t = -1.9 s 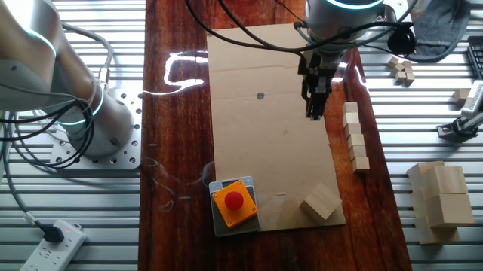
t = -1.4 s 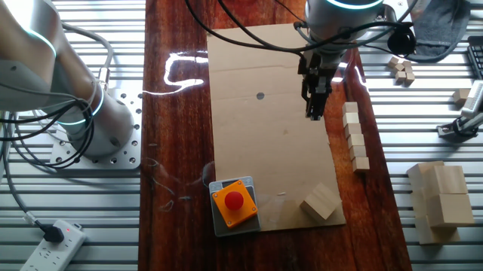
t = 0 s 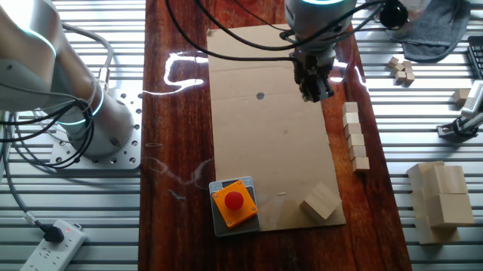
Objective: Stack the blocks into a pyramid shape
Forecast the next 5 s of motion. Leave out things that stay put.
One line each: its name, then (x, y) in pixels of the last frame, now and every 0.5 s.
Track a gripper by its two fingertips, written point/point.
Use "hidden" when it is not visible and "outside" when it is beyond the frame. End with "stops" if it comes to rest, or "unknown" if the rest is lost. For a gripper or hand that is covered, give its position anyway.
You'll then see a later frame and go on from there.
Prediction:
gripper: (307, 97)/(308, 99) (307, 98)/(307, 98) (310, 102)/(310, 102) (322, 109)/(322, 109) (351, 122)/(351, 122) (377, 135)/(377, 135) (367, 139)/(367, 139) (357, 138)/(357, 138) (359, 139)/(359, 139) (376, 143)/(376, 143) (387, 142)/(387, 142)

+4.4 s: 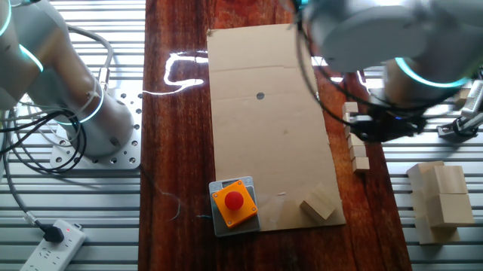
gripper: (368, 142)/(368, 142) (387, 141)/(387, 141) (386, 142)/(386, 142) (387, 141)/(387, 141) (386, 141)/(386, 141) (385, 143)/(385, 143) (388, 155)/(394, 155) (370, 158)/(391, 159) (353, 158)/(385, 159) (350, 160)/(375, 160) (348, 163)/(372, 163)

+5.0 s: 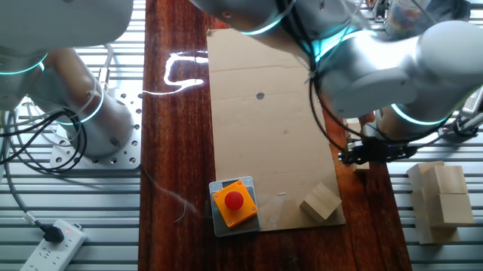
small wooden cube: (361, 165) (361, 165) (360, 165) (359, 164) (358, 164) (358, 164) (358, 164) (359, 157) (361, 155) (343, 151) (319, 147)
gripper: (349, 163)/(372, 163) (346, 165)/(370, 164) (347, 166)/(367, 165) (347, 166)/(367, 165) (347, 166)/(367, 165) (347, 166)/(367, 165) (347, 166)/(367, 165) (354, 160)/(365, 160) (354, 158)/(366, 157) (338, 152)/(349, 152) (316, 147)/(327, 146)

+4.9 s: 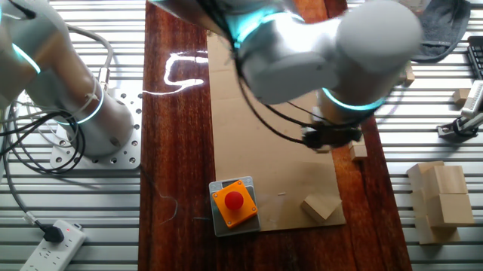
small wooden cube: (322, 147) (306, 146) (299, 147) stops
gripper: (316, 147)/(327, 146) (300, 146)/(310, 146) (292, 148)/(303, 147) (291, 149)/(302, 149) (292, 149)/(302, 148) (291, 149)/(304, 148) (287, 150)/(310, 148) (287, 149)/(310, 147) (286, 147)/(309, 145) (290, 145)/(313, 144) (302, 144)/(324, 143)

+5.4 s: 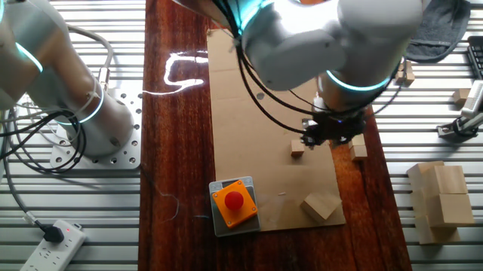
small wooden cube: (358, 154) (358, 154) (358, 154) (358, 154) (358, 154) (358, 154) (358, 153) (359, 153) (354, 148) (339, 140) (322, 135)
gripper: (315, 147)/(334, 146) (330, 149)/(354, 148) (343, 151)/(367, 150) (345, 152)/(369, 151) (345, 151)/(369, 150) (345, 153)/(368, 152) (351, 154)/(362, 153) (352, 156)/(362, 155) (348, 148)/(359, 147) (332, 141)/(342, 141) (314, 133)/(324, 133)

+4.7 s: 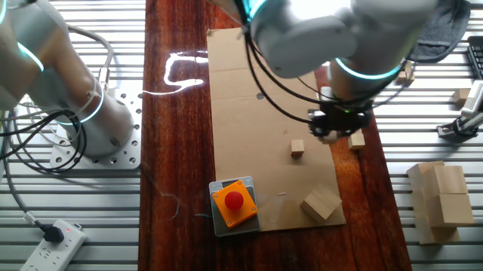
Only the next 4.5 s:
small wooden cube: (329, 137) (318, 134) (306, 130) (300, 129) (301, 130) stops
gripper: (324, 138)/(335, 138) (308, 131)/(319, 131) (300, 131)/(310, 130) (296, 131)/(306, 130) (297, 132)/(307, 131) stops

